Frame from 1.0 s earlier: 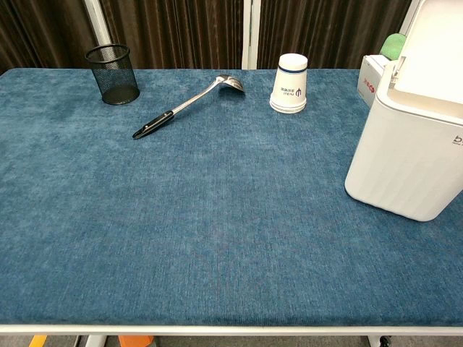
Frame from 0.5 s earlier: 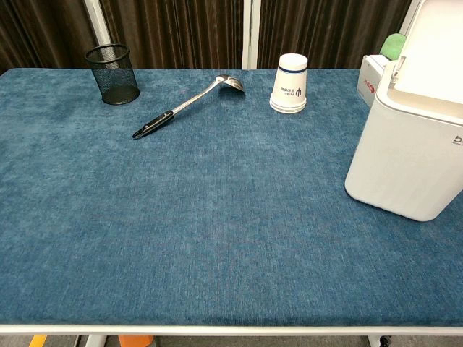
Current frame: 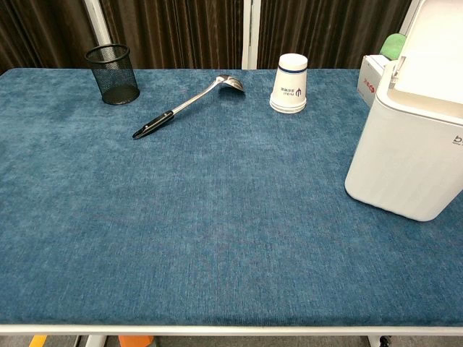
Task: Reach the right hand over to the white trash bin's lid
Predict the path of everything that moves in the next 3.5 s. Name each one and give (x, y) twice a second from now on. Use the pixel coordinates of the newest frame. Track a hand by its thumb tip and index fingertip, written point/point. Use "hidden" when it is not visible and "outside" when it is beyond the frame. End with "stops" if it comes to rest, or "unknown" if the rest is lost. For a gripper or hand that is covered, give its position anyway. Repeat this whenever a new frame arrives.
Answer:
white trash bin lid: (437, 48) (437, 48) (437, 48) (436, 47) (434, 57) (430, 82) (426, 90) (425, 90)
right hand: outside outside outside outside outside (462, 94)/(460, 80) (462, 107)/(453, 92) (462, 109)/(451, 94)

